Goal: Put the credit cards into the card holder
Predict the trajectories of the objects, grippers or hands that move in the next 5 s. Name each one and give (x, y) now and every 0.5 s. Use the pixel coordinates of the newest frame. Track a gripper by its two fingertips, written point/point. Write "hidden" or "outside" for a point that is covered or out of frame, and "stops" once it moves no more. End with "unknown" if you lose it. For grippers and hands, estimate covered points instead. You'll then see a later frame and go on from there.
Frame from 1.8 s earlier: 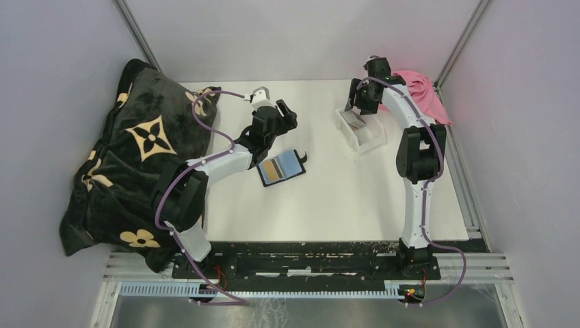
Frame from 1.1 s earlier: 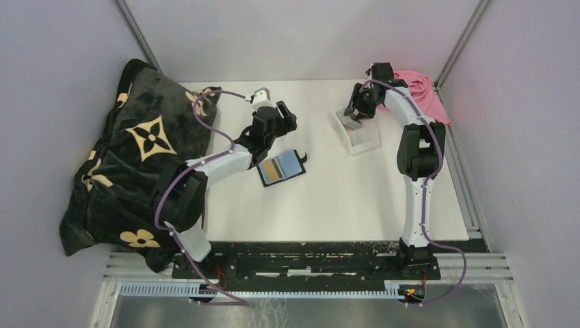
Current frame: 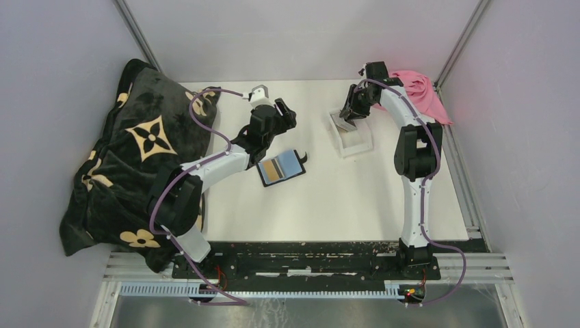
clear plastic tray: (350, 133) (350, 133) (350, 133) (351, 133) (346, 135) stops
grey stack of cards: (343, 121) (343, 121) (343, 121) (343, 121) (339, 124) (335, 127) stops
robot's left gripper: (280, 118)/(294, 113) (281, 118)/(296, 113) (282, 120)/(296, 115) (282, 120)/(296, 115) (282, 120)/(296, 115) (285, 121)/(299, 117) (301, 124)/(313, 121) (311, 133)/(316, 132) (318, 136)/(321, 136) (323, 138)/(325, 138) (323, 141)/(326, 140)
robot's right gripper: (340, 116)/(347, 118) (342, 112)/(347, 114) (339, 105)/(349, 108) (337, 113)/(346, 117) (337, 117)/(342, 119) (334, 118)/(335, 119) (333, 118)/(335, 119) (332, 119)/(335, 120) (331, 120)/(339, 123) (332, 121)/(337, 123) (327, 120)/(330, 120)

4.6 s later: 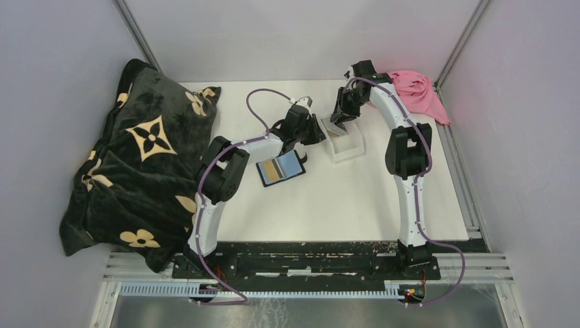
black credit card: (335, 127) (334, 126) (334, 126) (334, 125) (342, 115) (335, 118) (322, 141) (311, 159) (305, 161) (305, 159) (294, 161)
robot's left gripper: (323, 138)/(326, 138) (323, 141)/(326, 140) (323, 141)/(326, 141) (323, 142)/(326, 141) (319, 136)/(325, 135) (309, 137)/(316, 137) (292, 136)/(304, 136) (304, 151)/(311, 154) (297, 157)/(303, 160) (300, 161)/(302, 162) (300, 162)/(300, 162)
robot's right gripper: (331, 120)/(335, 122) (328, 120)/(330, 121) (333, 120)/(334, 120) (339, 120)/(339, 120) (346, 109)/(346, 109) (344, 114)/(344, 114) (326, 135)/(326, 135) (317, 153)/(317, 153) (312, 155)/(312, 155) stops

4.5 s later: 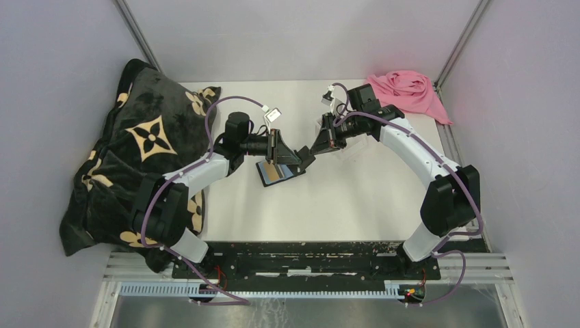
black credit card: (305, 159) (294, 161) (283, 164) (270, 160) (269, 162) (272, 167) stops
robot's left gripper: (300, 162)/(301, 162) (300, 163)/(300, 163) (283, 165)/(283, 165) (268, 161)/(268, 161) (273, 162)/(273, 162) (275, 166)/(275, 166) stops
robot's right gripper: (309, 153)/(309, 153) (308, 152)/(311, 153) (309, 148)/(314, 148) (302, 151)/(302, 151) (302, 151)/(302, 151) (300, 153)/(300, 153) (299, 157)/(299, 157) stops

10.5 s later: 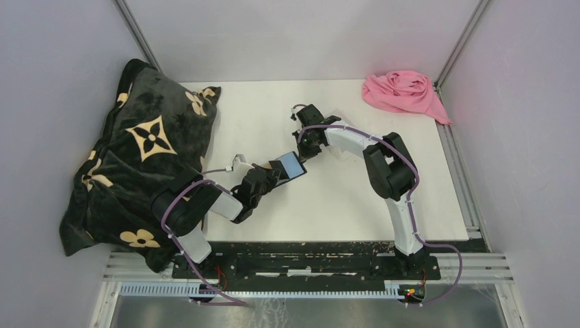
robot's right gripper: (300, 161)/(300, 161) (300, 161)/(300, 161) (300, 161)/(300, 161) (300, 161)/(300, 161) (300, 161)/(300, 161) (302, 160)/(302, 160) (309, 158)/(313, 157) (307, 157)/(311, 156) (297, 159)/(301, 158) stops

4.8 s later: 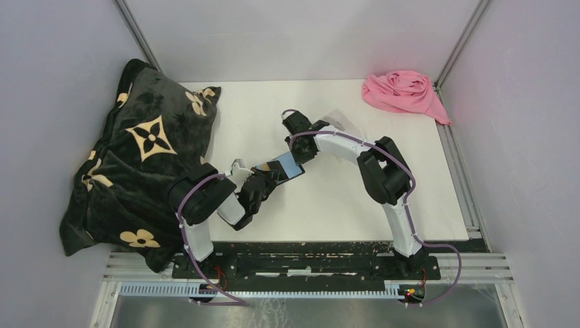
robot's left gripper: (277, 171)/(278, 170) (277, 170)/(277, 170) (280, 168)/(281, 167) (282, 168)/(282, 168) (279, 170)/(281, 168) (275, 173)/(277, 170) (271, 174)/(273, 171) (269, 174)/(270, 173) stops

